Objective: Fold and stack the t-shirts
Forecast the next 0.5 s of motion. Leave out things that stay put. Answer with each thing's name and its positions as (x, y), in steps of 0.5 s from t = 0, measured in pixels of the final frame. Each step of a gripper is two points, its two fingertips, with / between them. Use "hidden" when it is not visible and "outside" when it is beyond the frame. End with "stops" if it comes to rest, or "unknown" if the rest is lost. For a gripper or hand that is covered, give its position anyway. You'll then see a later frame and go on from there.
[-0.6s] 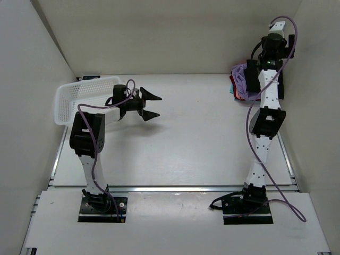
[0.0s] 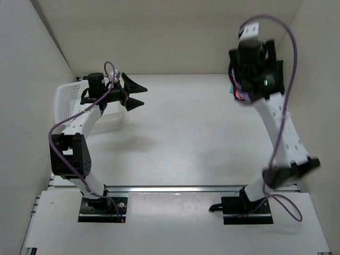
robot's left gripper: (144, 103)/(147, 90) (118, 98)/(128, 87)
robot's right gripper: (248, 65)/(271, 61) (247, 116)/(269, 116)

